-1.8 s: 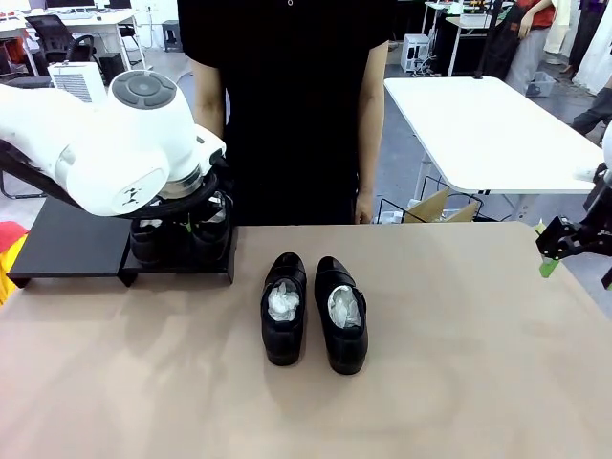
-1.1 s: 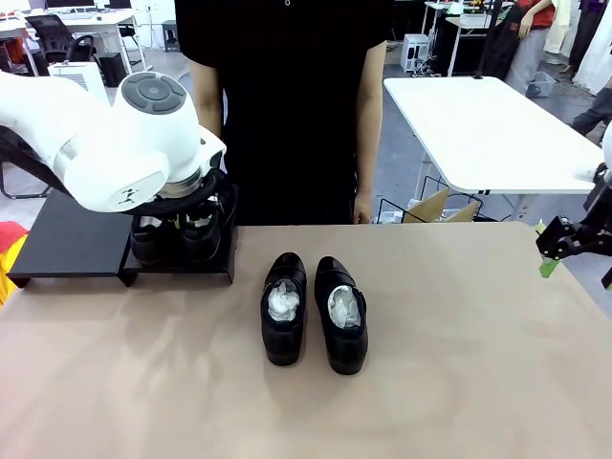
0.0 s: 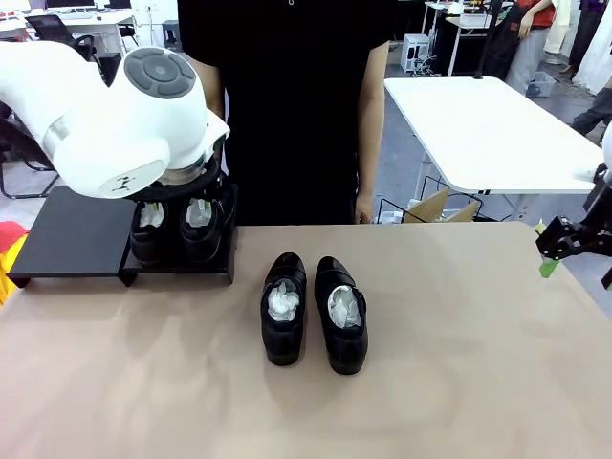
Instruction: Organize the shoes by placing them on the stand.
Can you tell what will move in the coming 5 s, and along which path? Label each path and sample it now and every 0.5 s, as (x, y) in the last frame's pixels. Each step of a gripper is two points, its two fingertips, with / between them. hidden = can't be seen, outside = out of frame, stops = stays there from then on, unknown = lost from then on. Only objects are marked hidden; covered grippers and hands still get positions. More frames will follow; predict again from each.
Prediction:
robot's left gripper: (206, 205)/(159, 204) (206, 206)/(160, 206) (209, 200)/(162, 199) (150, 174)/(96, 176) stops
robot's right gripper: (602, 287)/(545, 274) (602, 287)/(545, 274) (602, 287)/(545, 274) (555, 269)/(503, 261) (557, 271)/(504, 263) (462, 239)/(406, 252) (465, 244)/(409, 257) (347, 299)/(291, 320) (343, 295)/(288, 316) (309, 304)/(257, 318) (279, 312)/(227, 320)

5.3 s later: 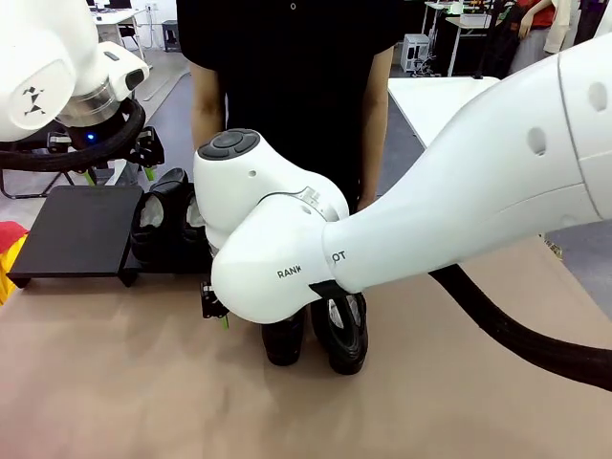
black leather monk-strap shoe: (284, 309) (284, 309) (284, 309) (287, 309) (282, 300) (239, 336) (224, 352) stops
robot's right gripper: (278, 316)/(227, 323) (280, 318)/(235, 324) (273, 321)/(253, 323) (271, 323)/(269, 323) (263, 315)/(261, 315) (219, 356)/(217, 357) (208, 363)/(201, 364) (218, 364)/(182, 367) (222, 353)/(160, 358) (224, 353)/(160, 360) (230, 360)/(167, 373)

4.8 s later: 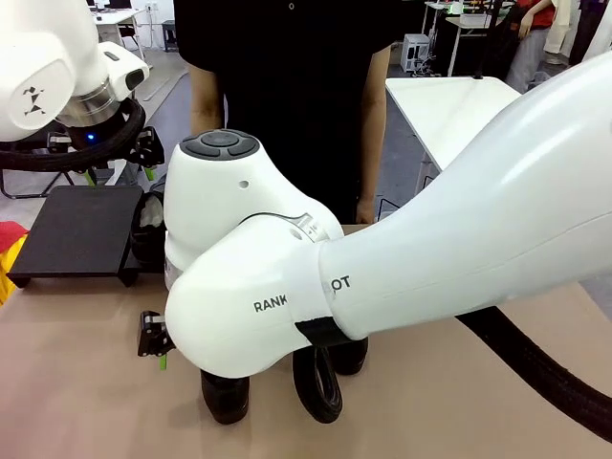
robot's left gripper: (150, 175)/(96, 178) (150, 175)/(96, 178) (150, 175)/(96, 178) (149, 175)/(96, 178) (155, 180)/(100, 182) (175, 214)/(113, 217) (176, 227)/(111, 231) (251, 310)/(187, 319) (252, 330)/(188, 339) (202, 370)/(139, 379) (207, 357)/(148, 372)
robot's right gripper: (225, 355)/(162, 363) (233, 359)/(170, 372) (232, 359)/(169, 371) (263, 329)/(203, 342) (431, 278)/(372, 278) (433, 276)/(374, 283) (529, 254)/(464, 254) (585, 247)/(518, 240) (603, 242)/(534, 233) stops

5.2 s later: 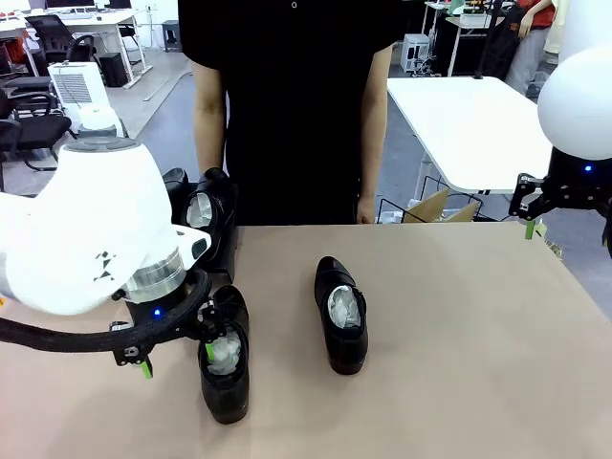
black leather monk-strap shoe: (225, 355) (225, 355) (224, 355) (223, 356) (207, 320) (187, 276) (154, 236) (111, 198) (87, 179) (91, 187) (49, 204)
robot's left gripper: (211, 356)/(154, 372) (222, 360)/(170, 372) (213, 377)/(185, 383) (202, 380)/(200, 381) (200, 362)/(197, 362) (151, 281)/(149, 281) (151, 285)/(149, 285) (70, 216)/(67, 216) (48, 196)/(46, 196) (54, 204)/(51, 204) (13, 219)/(11, 219)

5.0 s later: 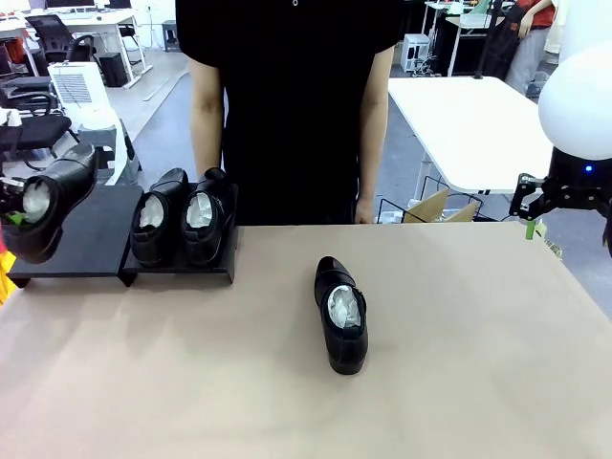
black leather monk-strap shoe: (49, 204) (57, 199) (59, 209) (56, 213) stops
robot's left gripper: (13, 219)/(11, 219) (26, 216)/(24, 216) (30, 229)/(28, 229) (33, 228)/(22, 229) (39, 221)/(3, 226) (38, 212)/outside (39, 213)/outside (39, 213)/outside (33, 170)/outside (61, 229)/(23, 223) (67, 262)/(35, 251)
robot's right gripper: (601, 244)/(533, 235) (601, 244)/(533, 235) (601, 244)/(532, 235) (601, 244)/(533, 235) (601, 244)/(532, 235) (601, 244)/(532, 235) (601, 244)/(532, 235) (601, 244)/(532, 235) (601, 244)/(532, 235) (570, 253)/(504, 248) (518, 267)/(454, 266)

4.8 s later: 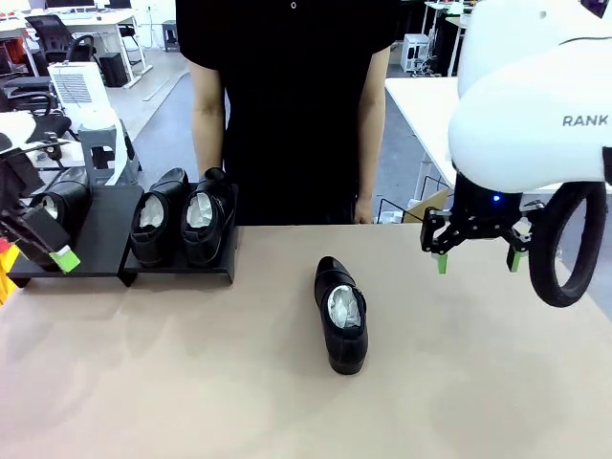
black leather monk-strap shoe: (341, 315) (341, 315) (341, 315) (341, 315) (341, 315) (333, 314) (319, 313) (306, 311) (275, 325) (233, 349) (193, 367)
robot's right gripper: (512, 268)/(448, 268) (496, 282)/(434, 283) (410, 300)/(357, 304) (393, 318)/(344, 324) (400, 321)/(353, 326) (386, 327)/(361, 330) (373, 329)/(371, 329) (355, 318)/(352, 319) (281, 366)/(279, 366) (234, 384)/(232, 385) (214, 383)/(211, 383)

